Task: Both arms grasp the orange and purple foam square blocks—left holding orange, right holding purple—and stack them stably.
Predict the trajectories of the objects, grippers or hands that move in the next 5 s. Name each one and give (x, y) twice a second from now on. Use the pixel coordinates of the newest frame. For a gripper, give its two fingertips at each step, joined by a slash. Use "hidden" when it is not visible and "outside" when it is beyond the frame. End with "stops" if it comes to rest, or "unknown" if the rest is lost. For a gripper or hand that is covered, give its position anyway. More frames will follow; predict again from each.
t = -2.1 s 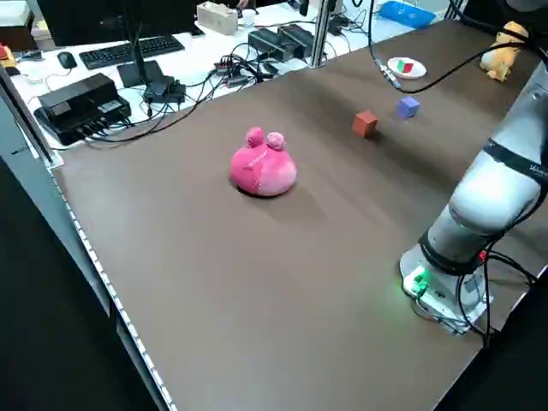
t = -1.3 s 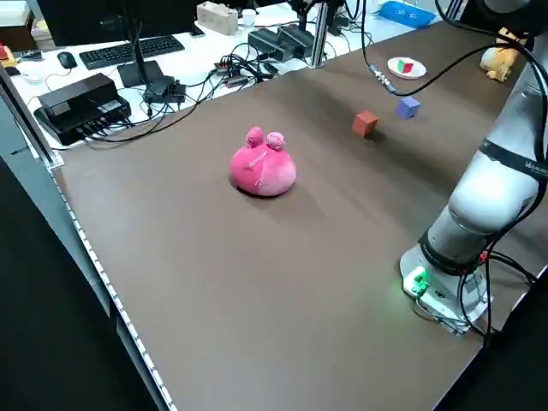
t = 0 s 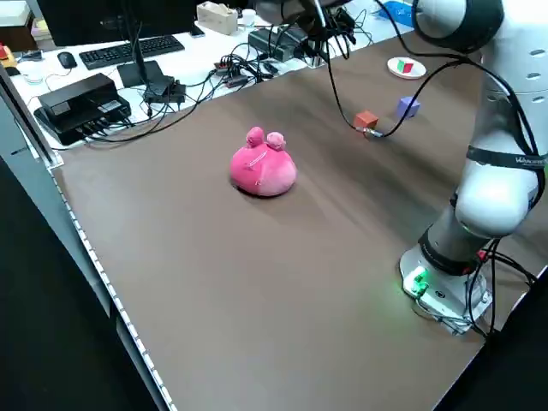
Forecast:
purple foam block: (408, 107) (408, 107) (408, 107) (408, 107) (408, 107) (408, 107) (408, 107) (408, 107) (408, 107) (405, 101) (402, 96)
left gripper: (323, 57)/(354, 42) (332, 59)/(357, 53) (342, 61)/(360, 64) (349, 66)/(362, 77) (352, 75)/(363, 92) (355, 82)/(367, 99) (357, 91)/(369, 107) (358, 101)/(370, 116) (360, 110)/(372, 124) stops
right gripper: outside outside outside (402, 61)/(429, 72) (401, 76)/(425, 86) (400, 86)/(422, 97) (400, 92)/(420, 103) (400, 97)/(419, 107) (400, 102)/(417, 111) (397, 96)/(414, 105) (394, 90)/(412, 98)

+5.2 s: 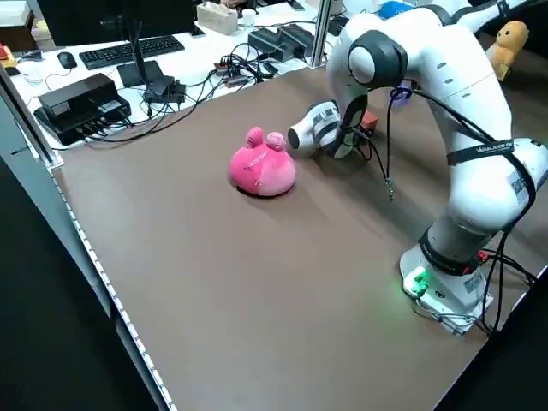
orange foam block: (366, 122) (375, 117) (385, 112) (394, 107) stops
left gripper: (360, 115)/(372, 129) (369, 110)/(381, 124) (379, 105)/(390, 119) (388, 101)/(399, 114) stops
right gripper: (393, 87)/(411, 96) (393, 83)/(411, 92) (394, 79)/(412, 88) (394, 76)/(412, 84) (393, 82)/(411, 90) (393, 85)/(410, 93) stops

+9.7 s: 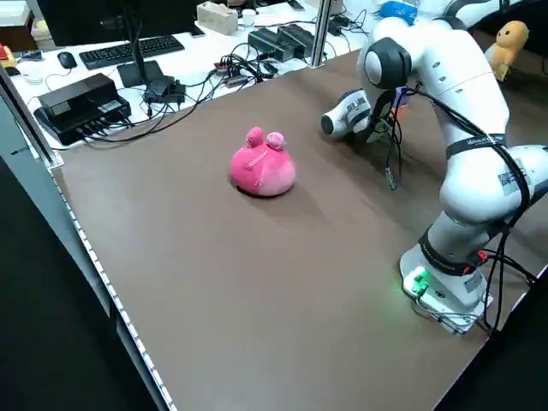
left gripper: (380, 99)/(396, 121) (377, 99)/(393, 121) (373, 99)/(390, 120) (370, 98)/(387, 119) (367, 98)/(384, 117) (358, 90)/(372, 108) (347, 82)/(363, 96) (333, 75)/(356, 81) (319, 67)/(349, 66) (316, 54)/(348, 52) (312, 41)/(346, 38)
right gripper: (388, 80)/(416, 91) (390, 72)/(418, 84) (393, 63)/(422, 74) (397, 52)/(425, 63) (401, 41)/(429, 52) outside outside outside outside outside outside

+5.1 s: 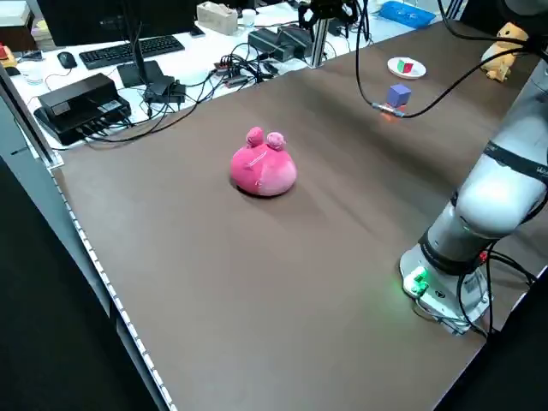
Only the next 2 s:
left gripper: (312, 39)/(346, 36) (301, 34)/(337, 31) (303, 21)/(336, 19) (304, 15)/(336, 13) (300, 18)/(333, 16)

